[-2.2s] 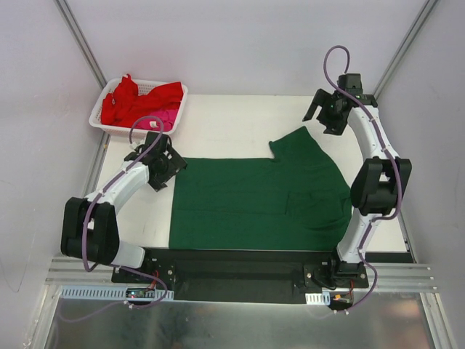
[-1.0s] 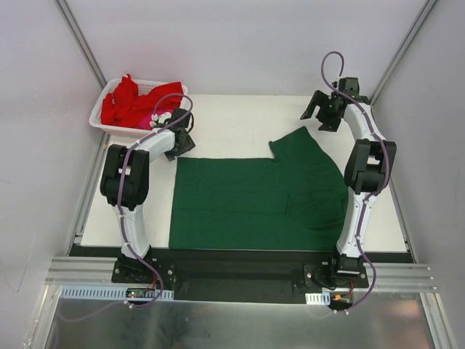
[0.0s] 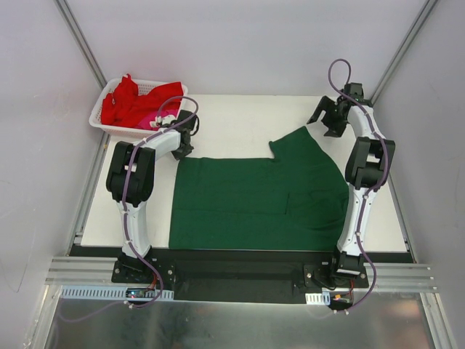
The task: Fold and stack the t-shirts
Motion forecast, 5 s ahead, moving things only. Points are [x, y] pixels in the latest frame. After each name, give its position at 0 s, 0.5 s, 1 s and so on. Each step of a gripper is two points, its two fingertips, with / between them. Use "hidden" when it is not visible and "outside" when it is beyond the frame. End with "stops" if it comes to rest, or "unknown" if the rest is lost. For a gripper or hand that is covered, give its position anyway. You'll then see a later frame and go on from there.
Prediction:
dark green t-shirt: [265, 198] [265, 198] [265, 198] [265, 198] [265, 197] [267, 189] [269, 184] stops
robot's left gripper: [180, 157]/[182, 156] [181, 157]/[182, 157] [181, 157]/[182, 157] [181, 157]/[182, 157] [183, 155]/[183, 155] [182, 151]/[182, 150] [182, 142]/[183, 142] [189, 134]/[189, 134] [188, 142]/[189, 142] [185, 139]/[185, 139] [182, 143]/[182, 143]
robot's right gripper: [309, 124]/[325, 135] [303, 119]/[318, 132] [298, 123]/[309, 131] [304, 128]/[306, 130] [304, 129]/[304, 129] [309, 106]/[309, 106] [322, 104]/[323, 104] [329, 104]/[329, 104] [331, 110]/[331, 111] [338, 115]/[338, 115] [345, 119]/[345, 119]

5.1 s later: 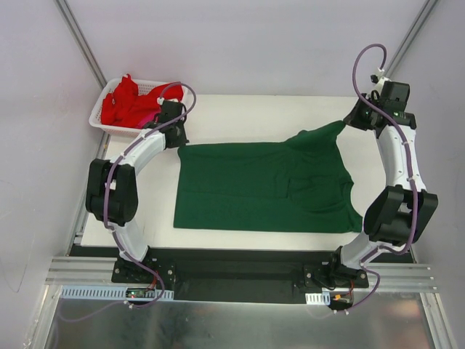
dark green t-shirt: [270, 185] [268, 188] [269, 197] [268, 199] stops
robot's left gripper: [181, 143]/[181, 143] [178, 148]/[179, 148] [180, 161]/[180, 161] [178, 167]/[178, 167] [179, 177]/[180, 177] [178, 182]/[178, 182] [177, 185]/[178, 185] [163, 179]/[184, 175] [187, 178]/[209, 170] [188, 183]/[210, 174] [187, 186]/[209, 176]
robot's right gripper: [345, 120]/[346, 120] [350, 133]/[350, 133] [351, 153]/[351, 153] [349, 172]/[349, 172] [345, 186]/[345, 186] [345, 192]/[345, 192] [346, 198]/[347, 198] [336, 189]/[362, 202] [311, 180]/[329, 189] [291, 177]/[308, 182] [297, 190]/[306, 193]

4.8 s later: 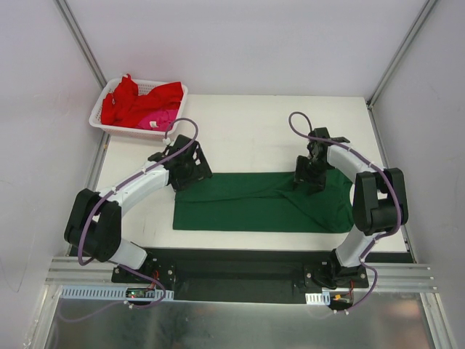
robot's left gripper: [188, 186]/[209, 176] [185, 187]/[207, 177] [183, 188]/[205, 178] [181, 189]/[203, 179] [182, 191]/[203, 181] [182, 181]/[202, 171] [189, 169]/[209, 159] [188, 170]/[209, 161] [187, 171]/[208, 162] stops
robot's right gripper: [294, 190]/[308, 193] [301, 192]/[302, 192] [292, 212]/[293, 212] [280, 190]/[302, 192] [288, 190]/[299, 192] [312, 193]/[327, 198] [340, 179]/[351, 187] [339, 182]/[346, 187] [340, 186]/[340, 187] [343, 189]/[343, 189] [340, 192]/[351, 198]

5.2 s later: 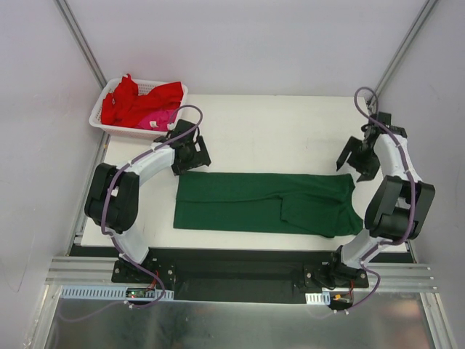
dark green t-shirt: [267, 204] [264, 204] [261, 204] [261, 203] [261, 201] [262, 200] [263, 199] [264, 198] [262, 193] [257, 188] [257, 184]
robot's left gripper: [187, 172]/[207, 164] [190, 191]/[210, 182] [177, 199]/[196, 188] [174, 184]/[194, 173] [178, 190]/[197, 183] [180, 184]/[201, 180] [208, 145]/[224, 159] [218, 184]/[231, 201] [213, 187]/[231, 200] [227, 204]/[250, 211] [243, 210]/[268, 209]
robot's right gripper: [338, 170]/[357, 180] [321, 182]/[337, 191] [332, 185]/[347, 194] [304, 170]/[321, 177] [299, 201]/[316, 208] [303, 185]/[321, 192] [317, 156]/[332, 180] [312, 179]/[323, 200] [300, 173]/[313, 190] [282, 138]/[297, 154] [262, 123]/[278, 136]

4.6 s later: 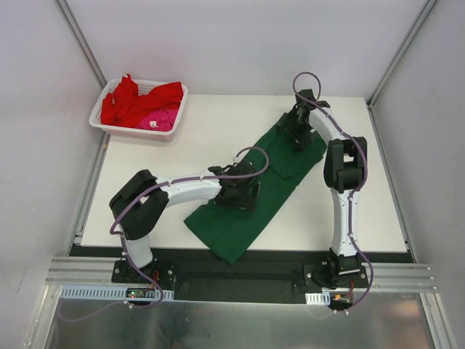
dark green t-shirt: [256, 188] [257, 183] [255, 179] [255, 178] [254, 178] [252, 178] stops
robot's left gripper: [228, 206]/[252, 211] [244, 211]/[269, 209] [246, 209]/[271, 206] [243, 209]/[267, 206] [241, 208]/[265, 206] [212, 171]/[237, 167] [198, 225]/[217, 216] [203, 250]/[220, 245] [209, 245]/[223, 240] [212, 244]/[222, 240] [218, 242]/[219, 241]
robot's right gripper: [279, 135]/[294, 150] [260, 121]/[275, 134] [245, 115]/[260, 128] [244, 115]/[259, 128] [246, 116]/[261, 127] [286, 97]/[307, 105] [286, 233]/[306, 244] [282, 247]/[297, 257] [277, 247]/[290, 253] [276, 246]/[284, 250] [279, 249]/[279, 249]

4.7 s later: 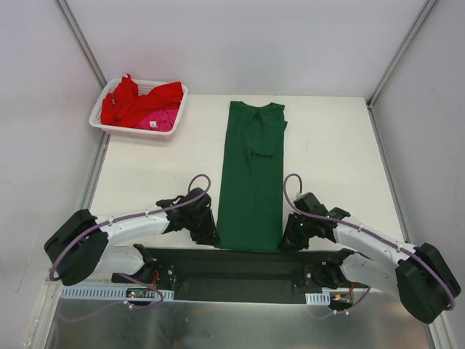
dark green t-shirt: [252, 178] [253, 171] [253, 160] [254, 154] stops
robot's left gripper: [215, 243]/[220, 241] [219, 237]/[220, 237] [227, 186]/[228, 186] [225, 166]/[225, 166] [229, 159]/[230, 159] [228, 157]/[228, 157] [213, 132]/[236, 130] [197, 199]/[216, 194] [214, 186]/[228, 182] [216, 190]/[228, 186] [226, 192]/[226, 192]
robot's right gripper: [278, 249]/[280, 249] [278, 241]/[278, 241] [282, 196]/[283, 196] [281, 174]/[281, 174] [282, 169]/[282, 169] [279, 162]/[280, 162] [275, 134]/[294, 144] [284, 206]/[305, 214] [275, 191]/[290, 196] [273, 195]/[287, 200] [279, 198]/[279, 198]

